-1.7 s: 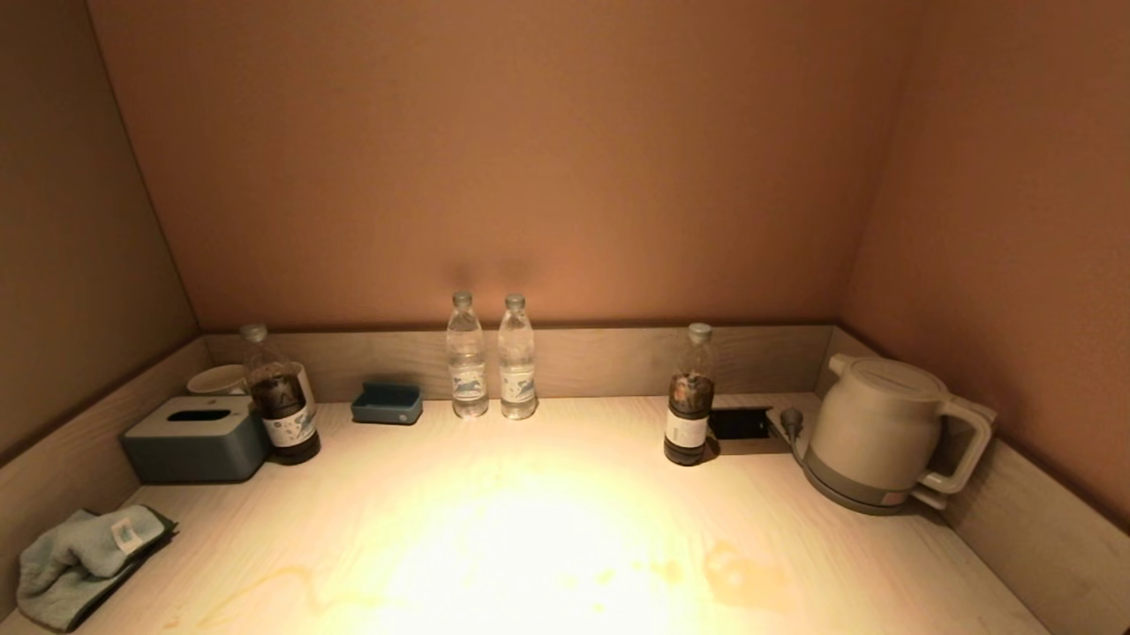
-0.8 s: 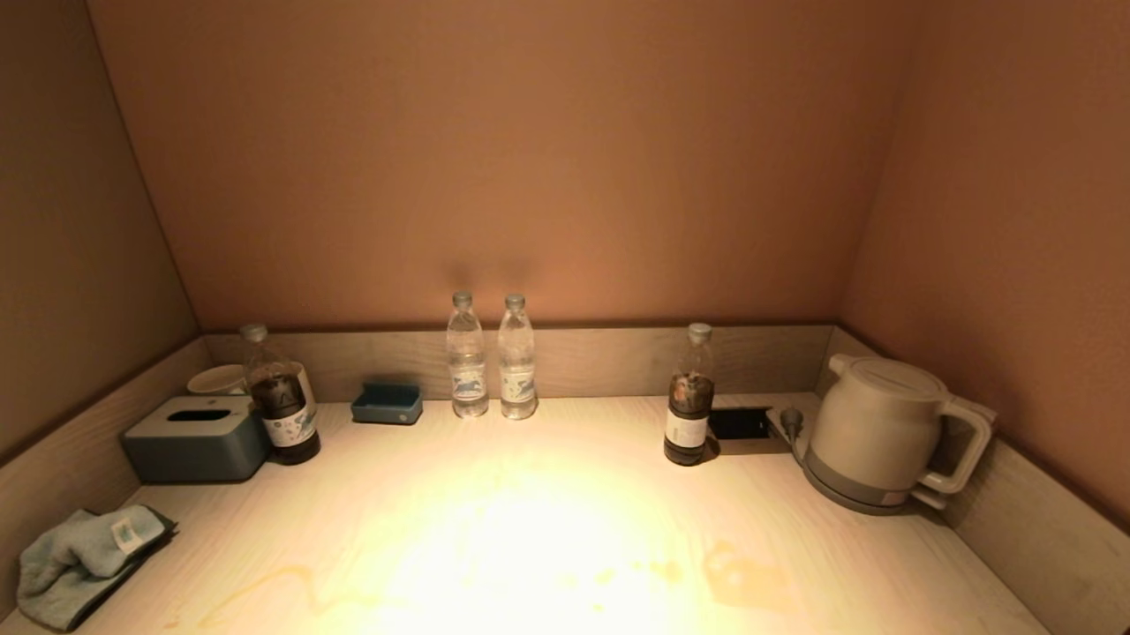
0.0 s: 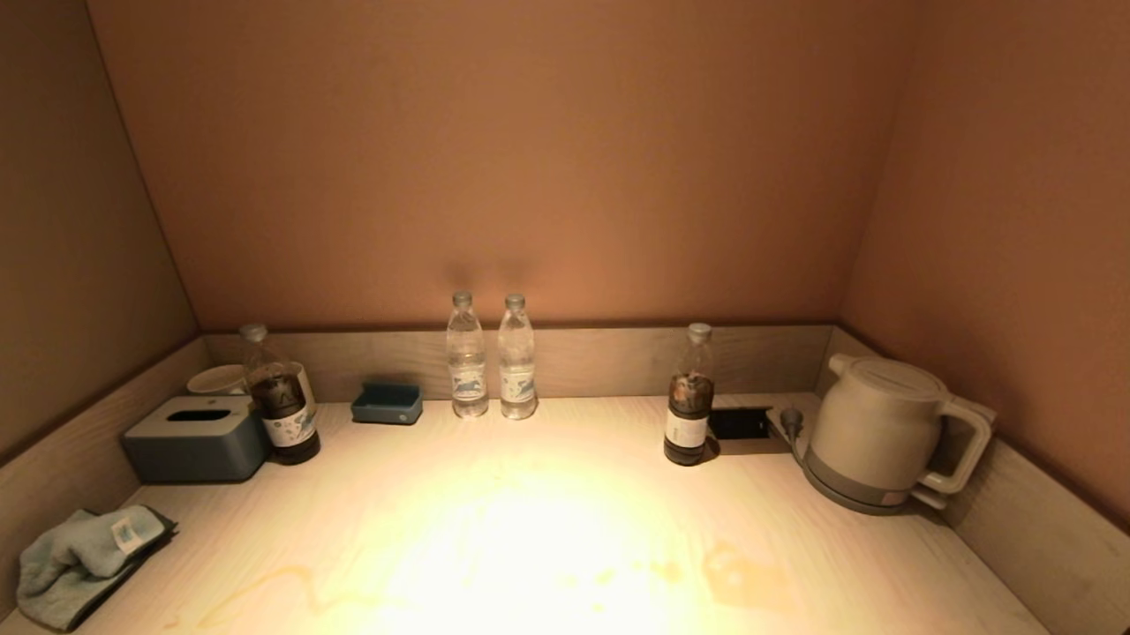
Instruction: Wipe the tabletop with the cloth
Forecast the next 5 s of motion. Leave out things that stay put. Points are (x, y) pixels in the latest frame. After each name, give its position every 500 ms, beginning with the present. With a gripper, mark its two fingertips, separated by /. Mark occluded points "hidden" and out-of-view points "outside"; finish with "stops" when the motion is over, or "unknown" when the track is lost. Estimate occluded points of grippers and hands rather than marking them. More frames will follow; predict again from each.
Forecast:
robot's left gripper: outside outside outside (59, 511)/(63, 510) (75, 516)/(78, 514) (65, 525)/(69, 523) (70, 533)/(73, 532) (63, 539)/(82, 531) (40, 551)/(114, 515) (41, 550)/(132, 505) (46, 565)/(141, 518)

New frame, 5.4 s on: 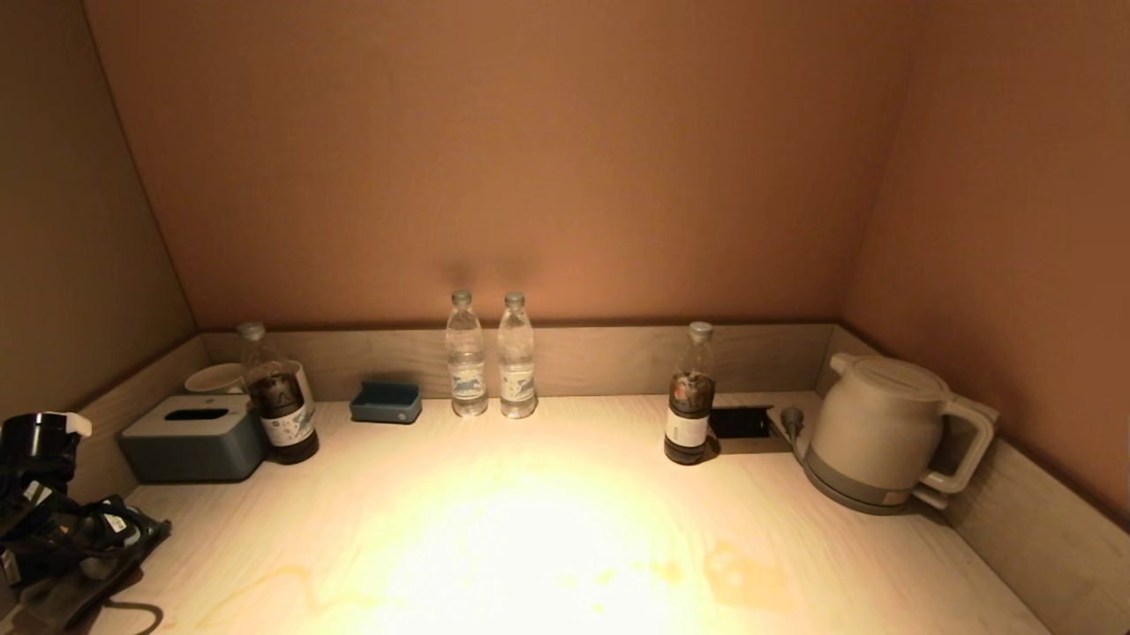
light blue cloth: (88, 566) (94, 559) (125, 504) (193, 475) (232, 491) (248, 525) (214, 522) (177, 553) (170, 569) (168, 582) (195, 581)
robot's left gripper: (77, 559)/(122, 537) (92, 541)/(97, 539) (108, 487)/(112, 485) (186, 448)/(190, 446) (227, 465)/(230, 464) (251, 500)/(254, 499) (214, 494)/(218, 493) (178, 524)/(183, 524) (160, 548)/(165, 547) (173, 560)/(177, 559) (211, 559)/(215, 559)

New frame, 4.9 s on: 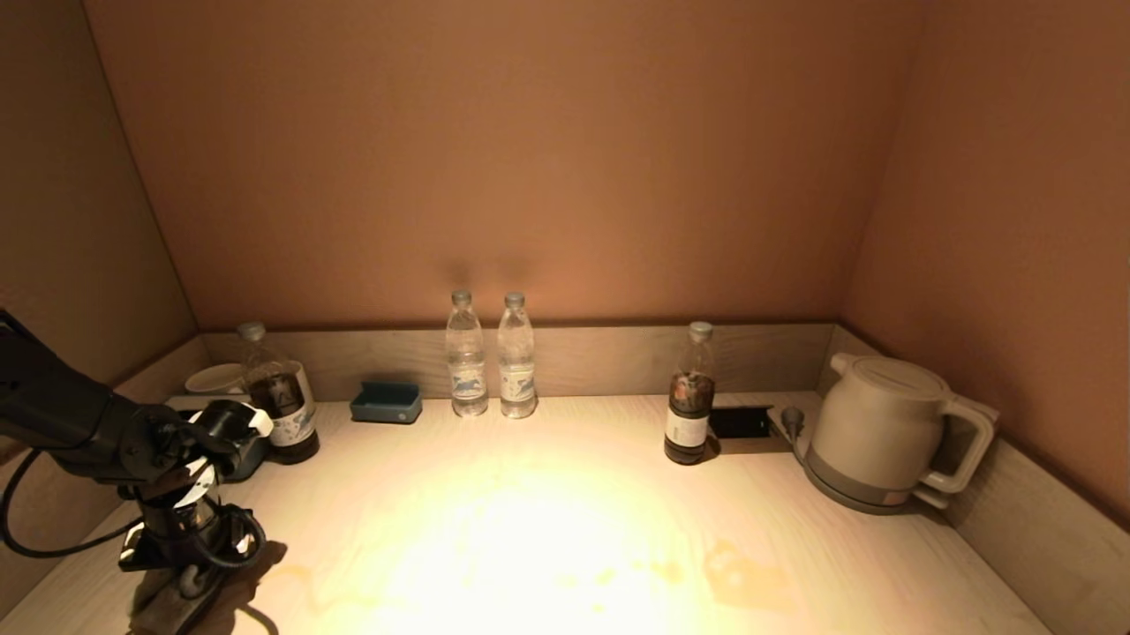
light blue cloth: (189, 582) (232, 572) (294, 576) (332, 585) (371, 590) (414, 590) (449, 589) (424, 567) (363, 534) (296, 542) (303, 544)
robot's left gripper: (206, 559)/(210, 559) (254, 557)/(257, 556) (315, 557)/(318, 557) (349, 569)/(353, 568) (385, 568)/(388, 568) (426, 567)/(429, 567) (466, 575)/(469, 575) (468, 530)/(471, 530) (379, 499)/(382, 498) (290, 504)/(294, 503) (312, 516)/(316, 515)

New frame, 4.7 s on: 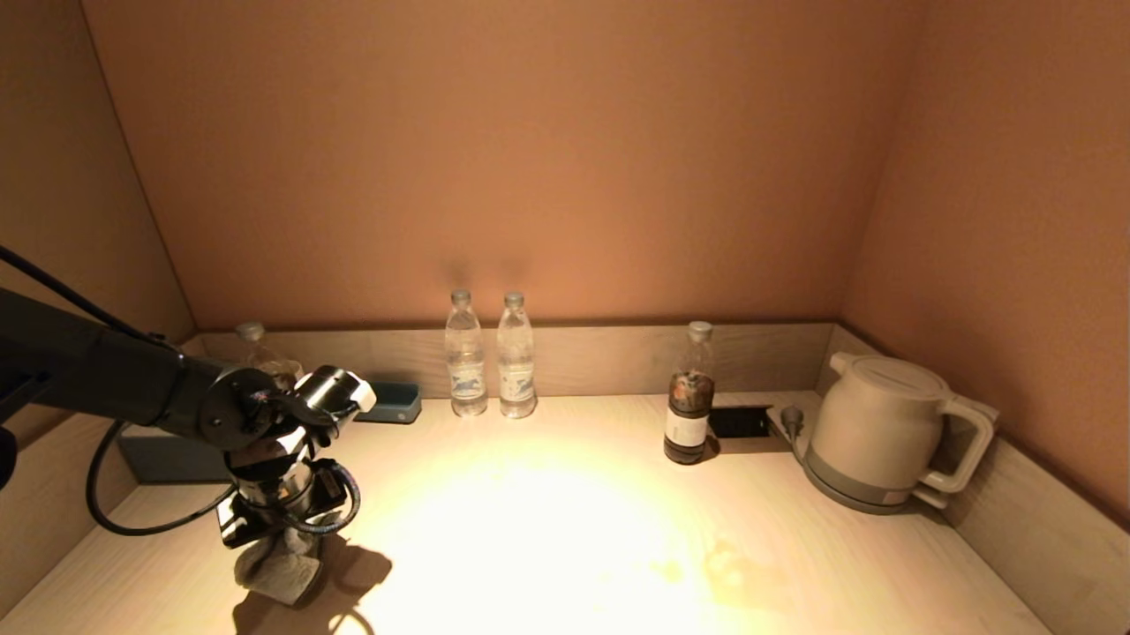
light blue cloth: (288, 549) (322, 538) (377, 520) (426, 507) (455, 502) (479, 497) (485, 512) (490, 557) (512, 598) (468, 514) (459, 472)
robot's left gripper: (293, 516)/(297, 515) (333, 507)/(336, 506) (396, 491)/(399, 490) (444, 479)/(448, 478) (476, 484)/(478, 483) (502, 481)/(505, 481) (507, 489)/(510, 488) (517, 540)/(520, 539) (528, 561)/(532, 561) (467, 463)/(470, 462) (468, 434)/(470, 434)

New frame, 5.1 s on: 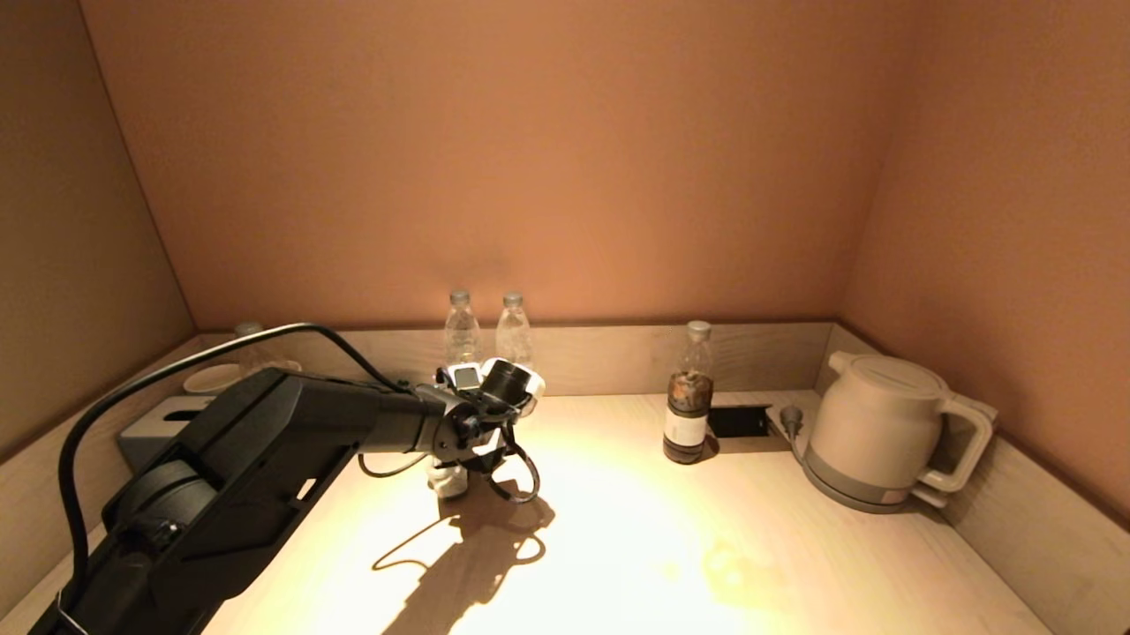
light blue cloth: (459, 467) (461, 467) (470, 475) (478, 490) (495, 522) (518, 566) (541, 609) (517, 596) (467, 561) (460, 584) (503, 593)
robot's left gripper: (468, 434)/(471, 433) (477, 445)/(480, 445) (487, 456)/(489, 456) (498, 484)/(501, 484) (521, 523)/(524, 522) (546, 566)/(550, 566) (575, 584)/(578, 584) (564, 558)/(568, 558) (465, 528)/(469, 527) (469, 549)/(472, 548) (524, 557)/(528, 557)

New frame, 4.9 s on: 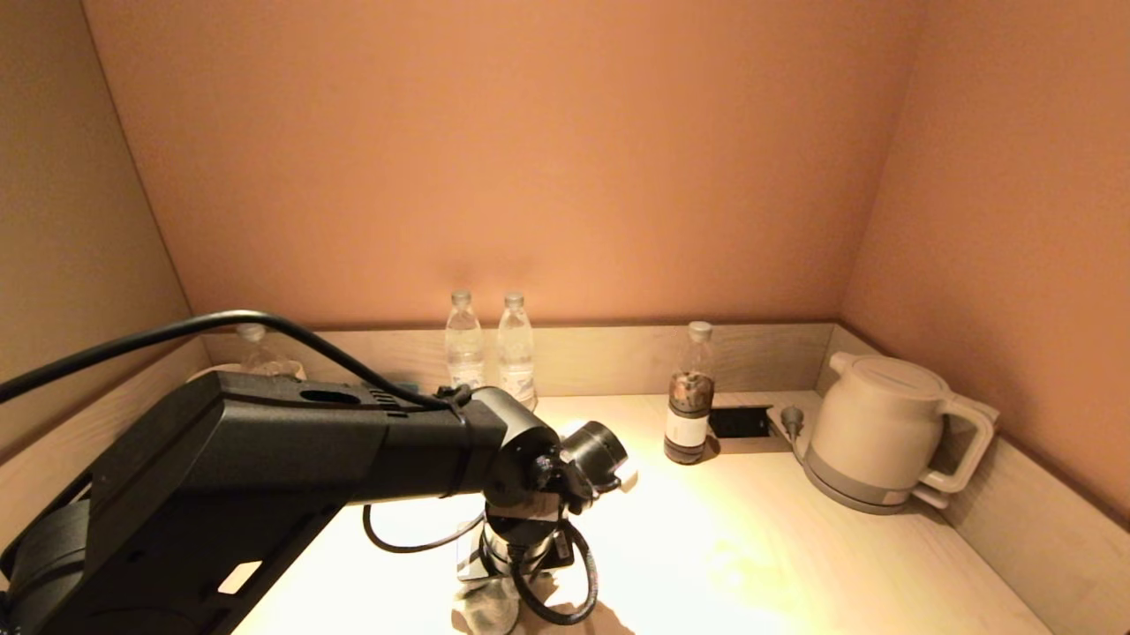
light blue cloth: (498, 593) (535, 594) (568, 598) stops
robot's left gripper: (515, 558)/(519, 558) (553, 552)/(557, 551) (589, 560)/(593, 560) (594, 560)/(597, 559) (563, 556)/(611, 552) (529, 493)/(608, 483) (415, 355)/(488, 338) (177, 273)/(181, 271) outside outside outside

